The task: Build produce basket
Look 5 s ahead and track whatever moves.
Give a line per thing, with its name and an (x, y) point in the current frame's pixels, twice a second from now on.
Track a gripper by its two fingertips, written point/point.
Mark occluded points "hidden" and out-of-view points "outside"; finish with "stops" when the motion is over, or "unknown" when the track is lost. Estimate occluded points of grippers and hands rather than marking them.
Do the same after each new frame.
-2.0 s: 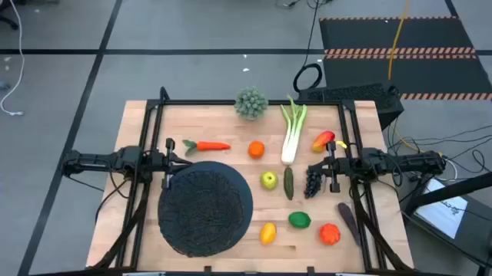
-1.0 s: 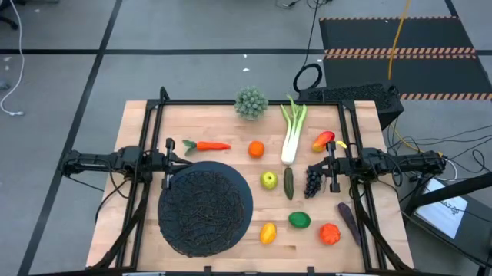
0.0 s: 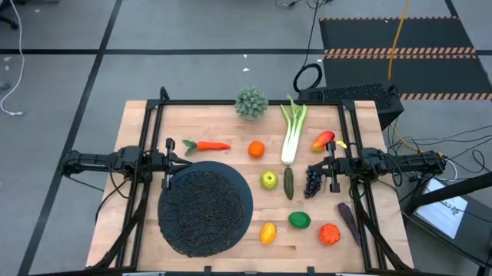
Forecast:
robot's left gripper: (193, 165)/(193, 167) (193, 165)/(193, 167) (193, 165)/(193, 167) (193, 165)/(193, 167) (193, 164)/(193, 166) (185, 155)/(185, 156) (179, 129)/(179, 129) (193, 111)/(193, 111) (216, 119)/(216, 120) stops
robot's right gripper: (308, 170)/(308, 170) (308, 170)/(308, 170) (308, 170)/(308, 170) (308, 170)/(308, 170) (308, 170)/(308, 170) (308, 170)/(308, 170) (308, 170)/(308, 170) (308, 170)/(308, 170) (308, 170)/(308, 170) (308, 169)/(308, 169) (314, 159)/(314, 159)

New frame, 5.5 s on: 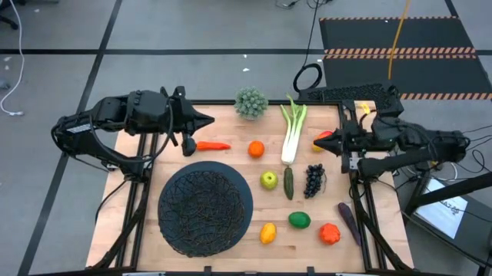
celery bunch: (292, 132) (292, 132) (292, 132) (292, 132) (292, 132) (292, 132) (292, 132) (292, 132) (291, 128) (290, 119) (285, 117)
robot's left gripper: (215, 119)/(215, 121) (213, 122)/(214, 124) (217, 133)/(218, 135) (217, 133)/(218, 134) (216, 127)/(217, 128) (214, 118)/(215, 120) (214, 116)/(215, 117) (214, 116)/(215, 117) (214, 116)/(215, 117) (216, 116)/(217, 118) (234, 109)/(237, 117)
robot's right gripper: (312, 143)/(312, 143) (302, 142)/(302, 142) (298, 128)/(298, 128) (293, 113)/(299, 113) (294, 118)/(305, 118) (292, 123)/(302, 125) (294, 124)/(303, 126) (295, 124)/(299, 125) (293, 119)/(295, 120) (292, 108)/(294, 108) (293, 105)/(293, 105)

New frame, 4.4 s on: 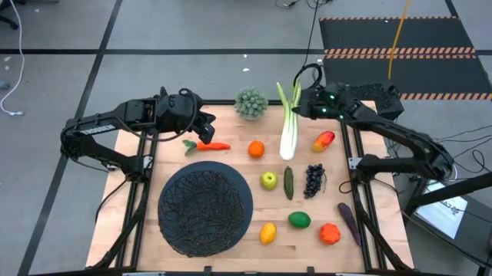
celery bunch: (290, 120) (290, 114) (264, 127) (251, 132) (252, 128) (244, 127) (229, 148) (211, 169) stops
robot's left gripper: (214, 117)/(216, 118) (232, 109)/(235, 116) (240, 121)/(245, 133) (248, 112)/(258, 126) (252, 111)/(255, 115) (244, 109)/(245, 110) (225, 129)/(226, 131) (212, 156)/(213, 157) (209, 156)/(210, 157) (216, 155)/(217, 156) (214, 152)/(218, 155)
robot's right gripper: (292, 109)/(294, 110) (296, 102)/(296, 103) (269, 116)/(269, 114) (256, 124)/(257, 122) (256, 124)/(258, 120) (270, 124)/(273, 112) (294, 131)/(295, 114) (302, 134)/(304, 117) (300, 135)/(302, 118) (298, 136)/(300, 119) (296, 137)/(299, 120)

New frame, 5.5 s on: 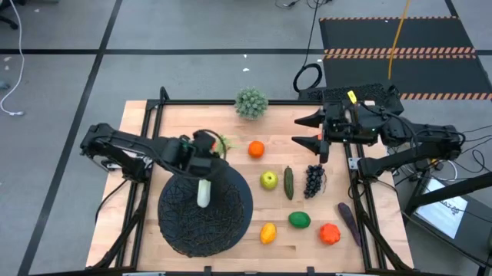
celery bunch: (208, 169) (209, 170) (215, 174) stops
orange carrot: (206, 146) (206, 146) (206, 146) (206, 146) (206, 146) (206, 146) (206, 146) (206, 146) (202, 140) (193, 132) (181, 125)
robot's left gripper: (209, 147)/(217, 153) (193, 133)/(200, 139) (183, 127)/(190, 134) (186, 130)/(192, 136) (179, 129)/(185, 136) (195, 129)/(198, 138) (200, 133)/(203, 147) (202, 141)/(202, 151) (200, 143)/(200, 149) (186, 126)/(187, 133) (173, 127)/(176, 135)
robot's right gripper: (292, 138)/(294, 123) (287, 138)/(290, 127) (289, 145)/(295, 138) (292, 150)/(297, 141) (300, 133)/(303, 125) (300, 126)/(304, 118) (299, 120)/(303, 113) (287, 121)/(292, 115) (285, 120)/(289, 114) (286, 120)/(290, 113) (288, 126)/(291, 118)

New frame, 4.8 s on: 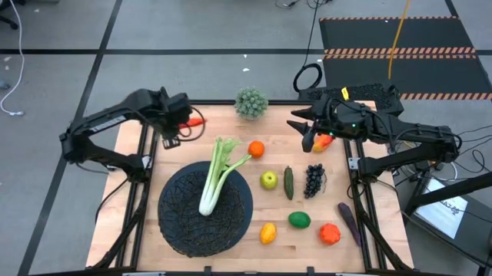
orange carrot: (182, 125) (182, 133) (185, 151) (184, 164) (184, 166) (186, 165) (188, 162) (188, 175) (186, 188) (186, 192) (189, 195)
robot's left gripper: (170, 124)/(173, 131) (176, 133)/(179, 141) (177, 163)/(180, 170) (170, 176)/(177, 179) (172, 178)/(179, 180) (179, 168)/(180, 176) (185, 156)/(182, 165) (181, 164)/(175, 173) (174, 176)/(167, 181) (186, 177)/(178, 182) (193, 172)/(181, 180)
robot's right gripper: (288, 121)/(291, 114) (289, 134)/(291, 127) (291, 143)/(292, 136) (291, 143)/(292, 135) (291, 143)/(292, 135) (291, 142)/(292, 135) (290, 141)/(292, 137) (287, 149)/(290, 146) (286, 154)/(289, 150) stops

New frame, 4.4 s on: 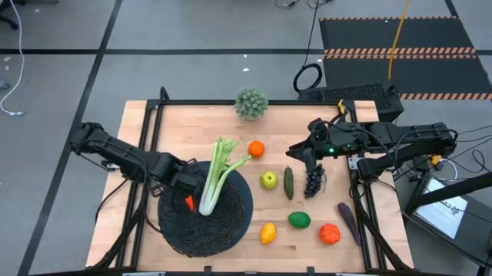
red-yellow mango: (323, 141) (323, 141) (323, 141) (323, 141) (323, 141) (323, 141) (323, 141) (323, 141) (323, 140) (315, 136) (301, 129)
robot's left gripper: (183, 178)/(176, 182) (192, 173)/(182, 179) (190, 159)/(181, 170) (195, 150)/(199, 156) (210, 151)/(212, 153) (211, 148)/(211, 148) (211, 139)/(211, 139) (214, 135)/(214, 135) stops
robot's right gripper: (287, 153)/(290, 149) (287, 153)/(290, 149) (288, 159)/(291, 155) (301, 165)/(306, 162) (315, 154)/(323, 152) (316, 139)/(329, 140) (315, 140)/(331, 144) (316, 142)/(331, 150) (317, 143)/(328, 149) (312, 143)/(321, 146) (293, 134)/(296, 137)

